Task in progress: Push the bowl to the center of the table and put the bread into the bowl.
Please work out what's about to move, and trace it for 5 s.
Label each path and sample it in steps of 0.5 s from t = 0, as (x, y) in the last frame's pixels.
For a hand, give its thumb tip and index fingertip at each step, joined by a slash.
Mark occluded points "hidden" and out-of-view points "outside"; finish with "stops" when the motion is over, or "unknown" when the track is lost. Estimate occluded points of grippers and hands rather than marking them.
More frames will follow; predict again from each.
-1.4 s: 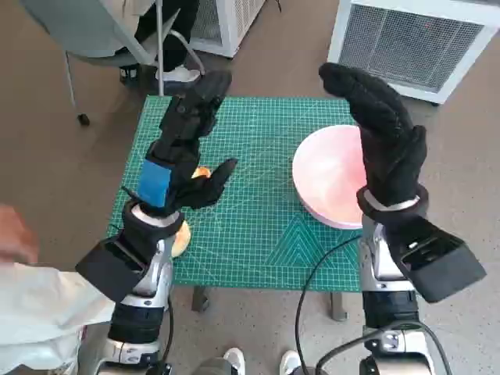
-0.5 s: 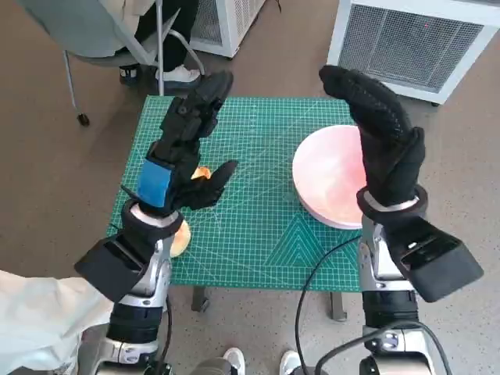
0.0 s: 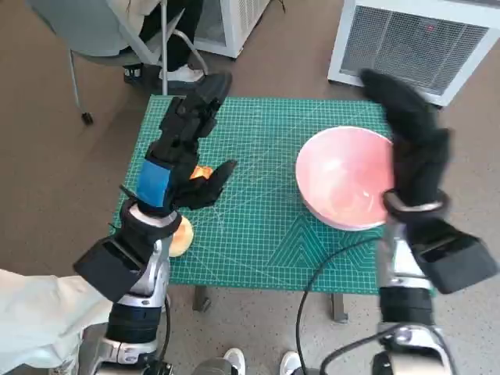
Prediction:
pink bowl: (350, 177) (350, 177) (350, 177) (344, 177) (330, 177) (316, 177) (306, 177) (298, 177) stops
left robot hand: (235, 162)/(229, 76) (232, 161)/(226, 75) (230, 160)/(222, 75) (224, 160)/(216, 75) (215, 160)/(206, 76) (206, 161)/(196, 77) (195, 163)/(184, 80) (181, 163)/(168, 84) (171, 160)/(162, 91) (167, 161)/(171, 102) (165, 182)/(185, 129)
right robot hand: (448, 131)/(362, 74) (465, 141)/(399, 99) (482, 152)/(436, 124) (479, 155)/(446, 139) (445, 147)/(413, 137) (410, 140)/(381, 136) (399, 133)/(371, 130) (395, 125)/(367, 122) (421, 103)/(373, 83) (439, 92)/(364, 47) (413, 144)/(331, 81)

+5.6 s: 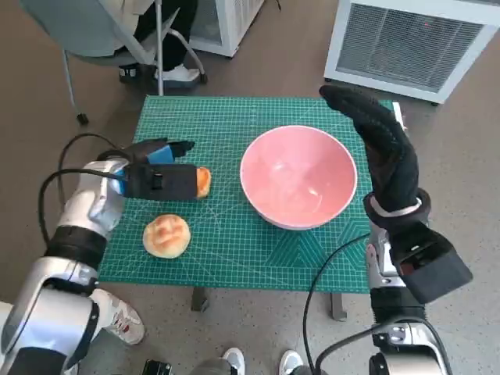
long ridged bread roll: (181, 180) (181, 180) (181, 180) (185, 183) (208, 162) (244, 125) (287, 120) (309, 152) (299, 170) (305, 180) (298, 182)
left robot hand: (173, 192)/(194, 145) (176, 194)/(197, 152) (180, 196)/(200, 161) (181, 198)/(203, 168) (201, 178)/(227, 146) (235, 143)/(265, 105) (275, 138)/(312, 98) (298, 167)/(335, 134) (286, 180)/(324, 145) (267, 186)/(312, 132) (215, 194)/(257, 128)
right robot hand: (408, 155)/(322, 91) (407, 155)/(321, 92) (408, 155)/(322, 93) (407, 157)/(322, 95) (408, 158)/(323, 96) (409, 158)/(324, 97) (409, 159)/(325, 98) (415, 159)/(331, 98) (419, 162)/(335, 98) (418, 162)/(334, 99) (417, 164)/(332, 102)

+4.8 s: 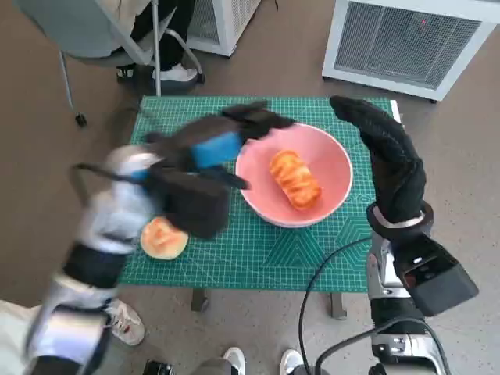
round bread bun: (166, 236) (166, 236) (166, 236) (166, 236) (166, 234) (166, 233) (166, 231) (185, 189) (212, 153) (266, 147) (272, 168)
left robot hand: (248, 186)/(294, 122) (166, 207)/(202, 137) (145, 238)/(179, 173) (153, 255)/(187, 195) (156, 252)/(190, 203) (159, 250)/(192, 211) (162, 248)/(195, 219) (185, 209)/(214, 176) (215, 176)/(242, 141) (265, 167)/(298, 134) (273, 176)/(307, 130)

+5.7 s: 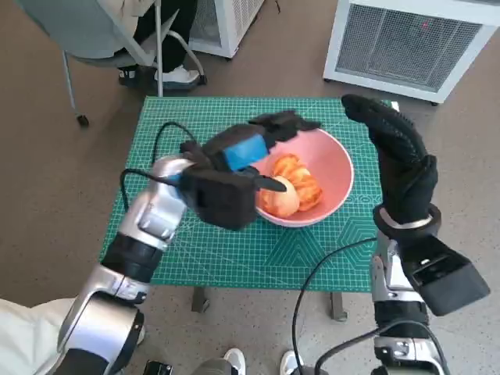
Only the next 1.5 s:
left robot hand: (285, 188)/(320, 125) (272, 169)/(286, 96) (258, 150)/(253, 66) (250, 138)/(233, 48)
right robot hand: (433, 158)/(345, 99) (444, 145)/(351, 80) (456, 133)/(358, 61) (462, 125)/(362, 49)

